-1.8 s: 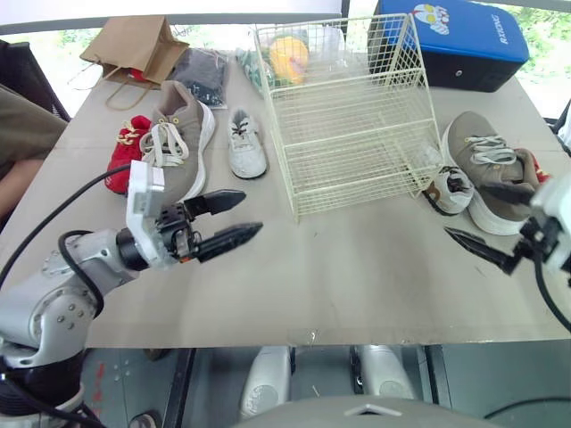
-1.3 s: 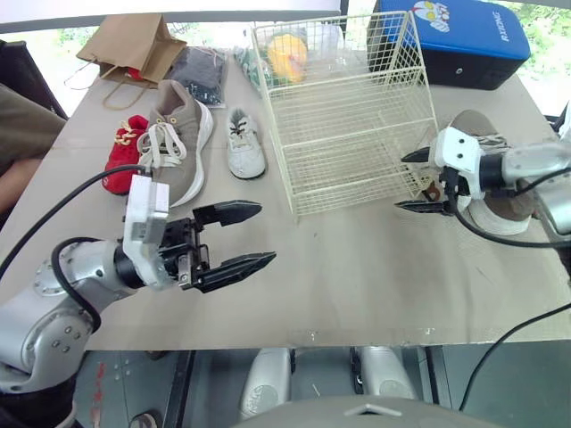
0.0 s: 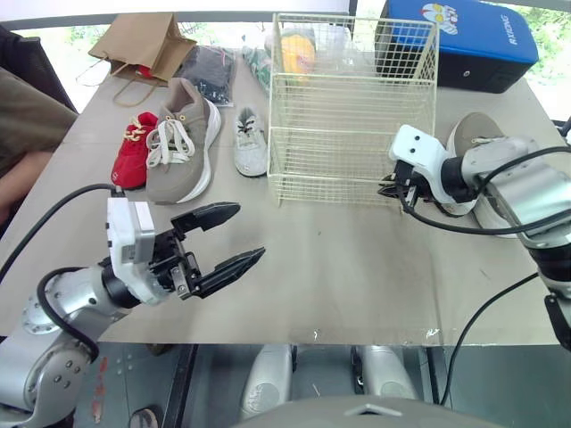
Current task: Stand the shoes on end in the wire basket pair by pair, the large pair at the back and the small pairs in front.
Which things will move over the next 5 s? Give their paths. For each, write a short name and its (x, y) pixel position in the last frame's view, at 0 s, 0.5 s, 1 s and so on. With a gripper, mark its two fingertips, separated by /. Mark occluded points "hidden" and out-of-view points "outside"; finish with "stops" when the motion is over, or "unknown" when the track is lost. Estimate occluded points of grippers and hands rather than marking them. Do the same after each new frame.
large taupe sneaker: (492, 173) (492, 173) (492, 173) (492, 173) (492, 173) (492, 172) (488, 170) (510, 129) (512, 100) (381, 169) (350, 169)
left gripper: (241, 207)/(266, 249) (241, 208)/(266, 250) (243, 208)/(267, 250) (256, 199)/(278, 244) (301, 177)/(315, 225) (329, 177)/(336, 230) (328, 176)/(338, 225) (321, 145)/(338, 184) (293, 62)/(316, 71) (308, 118)/(312, 144) (314, 143)/(315, 154)
right gripper: (382, 179)/(377, 192) (383, 188)/(378, 200) (384, 189)/(378, 205) (413, 155)/(391, 191) (527, 127)/(477, 159) (559, 204)/(508, 213) (540, 180)/(507, 193) (528, 189)/(515, 198) (558, 103)/(550, 114) (461, 123)/(460, 145) (439, 95)/(430, 150)

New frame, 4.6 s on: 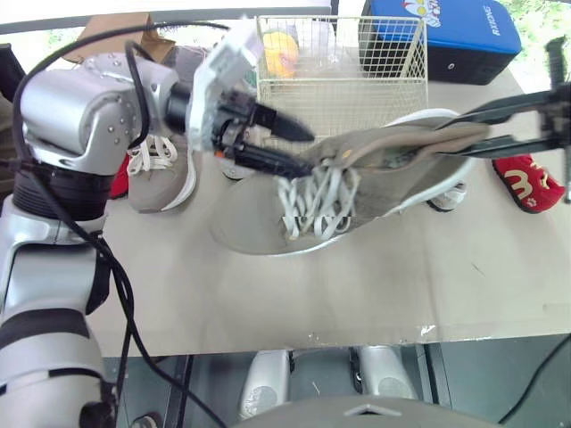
large taupe sneaker: (352, 183) (350, 166) (351, 59) (340, 45) (331, 44) (347, 44) (366, 46) (390, 33) (421, 0) (412, 0) (386, 61)
left gripper: (315, 137)/(314, 169) (314, 144)/(315, 150) (303, 45)/(310, 52) (293, 19)/(304, 33) (287, 17)/(299, 30) (295, 21)/(308, 35) (303, 32)/(320, 48) (292, 88)/(315, 112) (276, 155)/(302, 184) (255, 144)/(286, 176) (253, 132)/(285, 163)
right gripper: (437, 128)/(437, 152) (439, 86)/(428, 149) (421, 102)/(402, 117) (390, 57)/(380, 65) (379, 50)/(368, 57) (366, 56)/(355, 63) (373, 47)/(365, 54) (412, 23)/(404, 33) (457, 0)/(449, 0) (457, 0)/(451, 0) (427, 52)/(393, 71)

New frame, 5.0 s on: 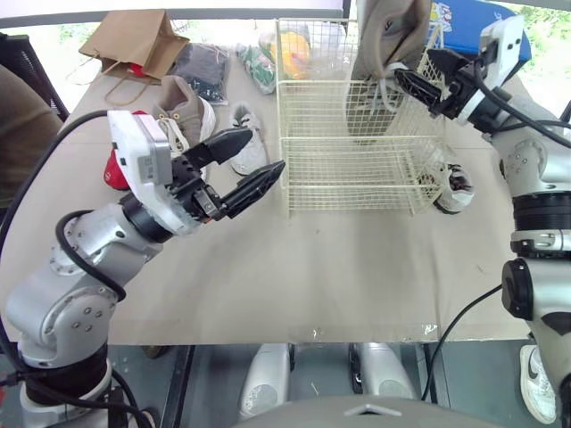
cream wire basket: (361, 115) (367, 114) (368, 114) (375, 115) (375, 115) (375, 115) (375, 115) (375, 115) (375, 115) (368, 115) (362, 116)
large taupe sneaker: (386, 61) (393, 68) (395, 68) (403, 70) (403, 70) (403, 70) (403, 70) (403, 70) (403, 70) (397, 70) (393, 70)
large taupe sneaker: (178, 144) (178, 144) (181, 144) (203, 128) (259, 48) (309, 7) (339, 21) (349, 28) (359, 36) (342, 40) (328, 46)
small white shoe: (247, 143) (247, 143) (248, 142) (254, 140) (258, 138) (260, 136) (260, 137) (260, 138) (260, 140) (255, 143) (252, 144)
left gripper: (253, 132)/(285, 163) (189, 128)/(216, 137) (153, 146)/(161, 150) (178, 136)/(185, 139) (240, 51)/(248, 53) (303, 12)/(312, 18) (344, 31)/(353, 44) (344, 31)/(356, 48) (344, 31)/(358, 51) (324, 31)/(332, 64) (310, 39)/(318, 65)
right gripper: (427, 52)/(393, 71) (466, 39)/(423, 86) (390, 117)/(364, 186) (400, 137)/(370, 198) (445, 129)/(403, 177) (485, 123)/(432, 163) (504, 121)/(444, 160) (498, 124)/(440, 162) (492, 126)/(437, 164) (498, 136)/(440, 172) (493, 137)/(435, 173)

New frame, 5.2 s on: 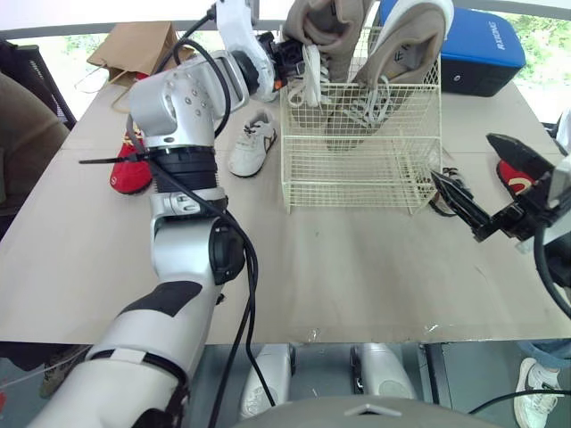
cream wire basket: (360, 116) (360, 119) (359, 117) (359, 119) (360, 119) (360, 119) (360, 119) (350, 120) (345, 121) (349, 121) (352, 122)
large taupe sneaker: (392, 70) (390, 72) (390, 68) (388, 57) (385, 53) (393, 56) (395, 59) (389, 61) (387, 62) (392, 61) (396, 61)
large taupe sneaker: (326, 49) (322, 58) (319, 62) (319, 61) (318, 59) (317, 62) (317, 62) (308, 62) (303, 62) (308, 61) (312, 61)
left gripper: (308, 45)/(317, 62) (302, 64)/(309, 78) (274, 112)/(300, 130) (278, 132)/(303, 158) (278, 139)/(304, 166) (291, 154)/(314, 181) (308, 177)/(326, 210) (293, 191)/(301, 205) (297, 187)/(308, 207) (331, 173)/(346, 205) (365, 159)/(384, 202)
right gripper: (486, 136)/(431, 171) (477, 117)/(423, 147) (461, 72)/(414, 101) (443, 34)/(417, 73) (415, 18)/(397, 46) (442, 50)/(423, 68) (500, 118)/(476, 130) (444, 158)/(438, 164) (457, 171)/(447, 180) (512, 178)/(491, 192) (567, 185)/(535, 204)

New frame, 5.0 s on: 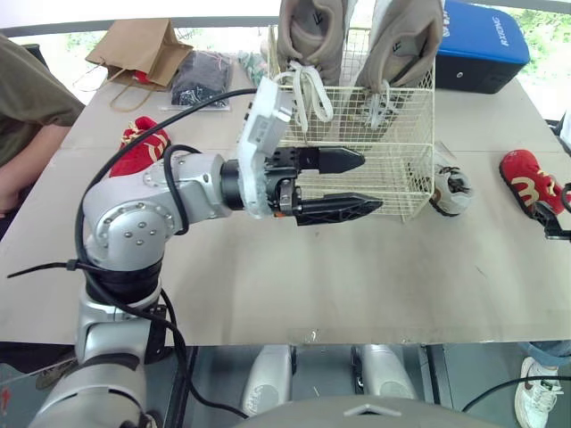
small red shoe: (535, 183) (534, 182) (537, 175) (507, 164) (408, 160) (362, 114) (356, 81) (351, 75) (350, 85) (373, 149) (373, 150)
left gripper: (365, 159)/(384, 202) (367, 162)/(383, 204) (360, 156)/(376, 193) (352, 142)/(369, 167) (354, 146)/(364, 160) (339, 111)/(347, 122) (327, 83)/(339, 95) (322, 84)/(340, 100) (317, 96)/(341, 117) (318, 133)/(338, 153) (313, 168)/(330, 201)
right gripper: (567, 185)/(535, 204) (560, 172)/(539, 200) (551, 165)/(540, 194) outside (419, 103)/(410, 149) (397, 101)/(382, 130) (376, 99)/(363, 111) (373, 95)/(363, 103) (375, 91)/(366, 97) (389, 100)/(377, 107) (407, 129)/(382, 149)

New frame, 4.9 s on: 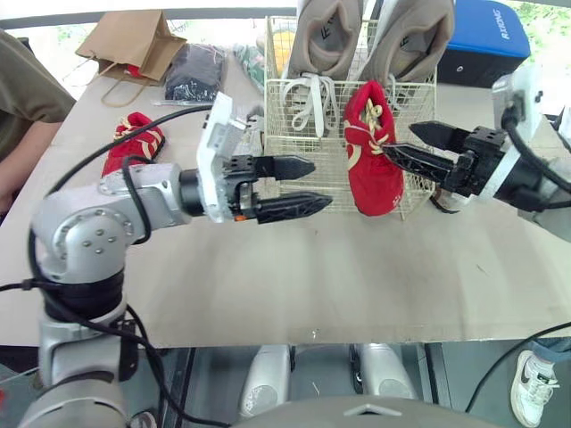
small red shoe: (373, 149) (374, 156) (415, 71) (414, 71) (401, 98) (400, 130) (405, 131) stops
small red shoe: (137, 154) (137, 154) (137, 154) (137, 154) (137, 154) (137, 154) (140, 150) (140, 150) (161, 156) (158, 142) (154, 128)
left gripper: (316, 167)/(333, 199) (302, 171)/(319, 209) (297, 123)/(319, 161) (280, 124)/(302, 163) (259, 142)/(280, 180) (236, 133)/(262, 157) (134, 145)/(142, 146) (128, 157)/(133, 160) (147, 164)/(154, 167) (145, 152)/(153, 155) (144, 140)/(151, 143)
right gripper: (409, 127)/(382, 149) (399, 138)/(383, 151) (443, 65)/(428, 73) (447, 70)/(423, 86) (438, 99)/(402, 126) (454, 105)/(417, 133) (360, 140)/(343, 192) (369, 145)/(343, 194) (375, 147)/(348, 194) (375, 153)/(352, 202) (376, 159)/(355, 210)

